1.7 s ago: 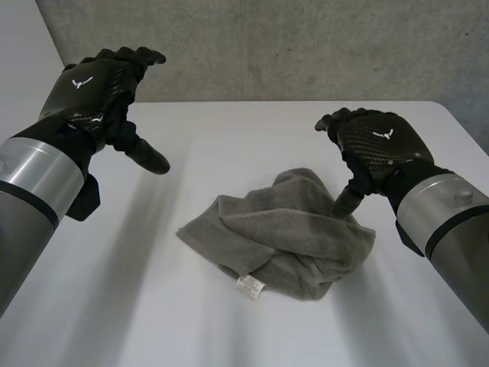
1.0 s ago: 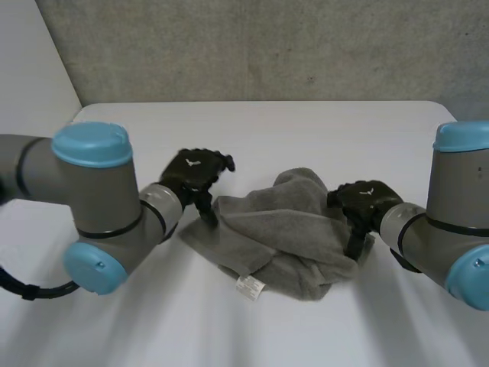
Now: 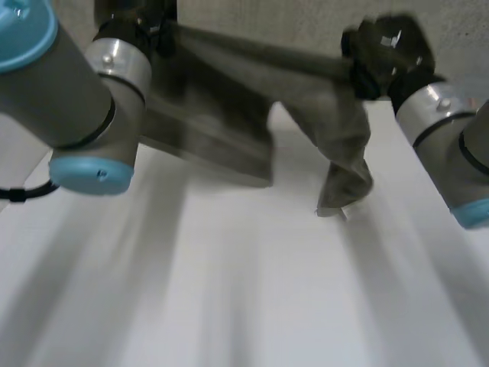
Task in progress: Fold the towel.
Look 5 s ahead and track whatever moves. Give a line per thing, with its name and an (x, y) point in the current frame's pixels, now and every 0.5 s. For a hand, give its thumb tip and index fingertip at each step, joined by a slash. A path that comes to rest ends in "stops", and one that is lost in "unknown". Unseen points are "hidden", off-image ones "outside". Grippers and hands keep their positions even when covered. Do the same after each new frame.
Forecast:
gray towel: (256, 106) (248, 143) (240, 181) (236, 203) (236, 202) (237, 201) (237, 201) (238, 202) stops
left robot hand: (166, 52)/(173, 29) (170, 141)/(183, 98) (173, 230)/(193, 166) (183, 282)/(205, 208) (200, 279)/(220, 209) (218, 275)/(236, 211) (217, 272)/(234, 211) (188, 269)/(205, 211) (159, 267)/(176, 210) (142, 266)/(158, 210) (143, 268)/(159, 212)
right robot hand: (364, 93)/(348, 55) (331, 139)/(317, 105) (297, 185)/(286, 156) (286, 215)/(276, 188) (311, 219)/(297, 192) (336, 224)/(318, 196) (351, 228)/(330, 200) (350, 231)/(329, 203) (349, 234)/(329, 206) stops

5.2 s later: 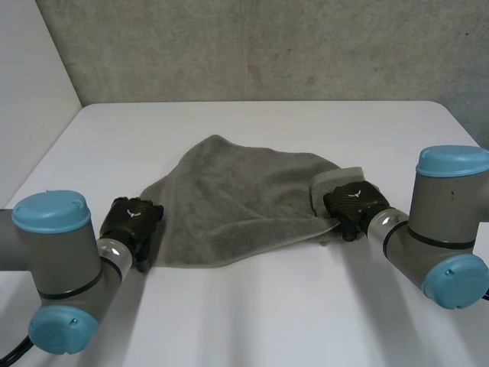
gray towel: (238, 205) (240, 203) (245, 197) (254, 196) (240, 92) (244, 140) (248, 177) (248, 175) (264, 186) (260, 151) (261, 114)
left robot hand: (143, 268)/(160, 213) (145, 250)/(160, 205) (140, 232)/(155, 192) (131, 187)/(144, 148) (113, 59)/(116, 31) (112, 142)/(115, 112) (112, 198)/(117, 166) (113, 196)/(117, 165) (95, 205)/(106, 164) (103, 141)/(113, 104) (110, 112)/(118, 78)
right robot hand: (349, 238)/(329, 209) (349, 238)/(329, 209) (355, 229)/(333, 200) (380, 189)/(350, 158) (364, 72)/(347, 38) (342, 166)/(321, 136) (350, 224)/(329, 195) (369, 209)/(362, 177) (436, 192)/(406, 158) (435, 114)/(413, 83) (420, 86)/(404, 53)

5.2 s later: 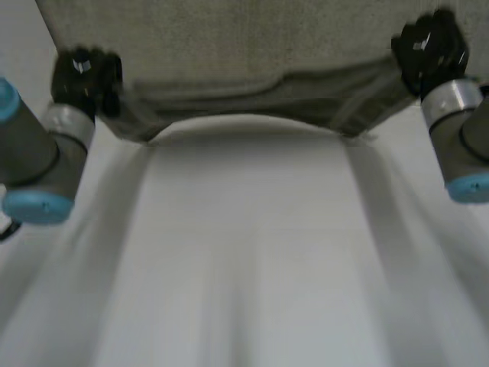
gray towel: (264, 101) (264, 165) (262, 204) (258, 205) (257, 205) (257, 205) (257, 205) (284, 208) (287, 211) (283, 213) (279, 215)
left robot hand: (112, 114)/(118, 80) (99, 173)/(111, 135) (98, 205)/(110, 159) (114, 194)/(117, 137) (121, 210)/(123, 143) (124, 216)/(126, 147) (126, 220)/(129, 150) (128, 223)/(132, 153) (150, 222)/(157, 150) (177, 219)/(188, 146) (204, 217)/(219, 142)
right robot hand: (413, 90)/(397, 55) (427, 150)/(399, 114) (422, 183)/(391, 144) (391, 176)/(367, 128) (404, 228)/(380, 186) (420, 229)/(399, 196) (410, 223)/(388, 197) (443, 209)/(429, 186) (429, 214)/(415, 189) (400, 223)/(383, 195) (371, 233)/(352, 201)

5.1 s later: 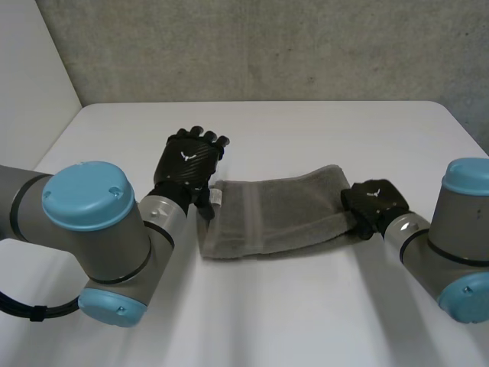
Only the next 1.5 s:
gray towel: (278, 216) (242, 217) (231, 224) (231, 226)
left robot hand: (209, 216)/(225, 141) (193, 184)/(199, 103) (202, 207)/(207, 131) (209, 209)/(215, 131)
right robot hand: (365, 235)/(345, 203) (249, 221)/(217, 179) (271, 224)/(247, 159) (283, 211)/(262, 144)

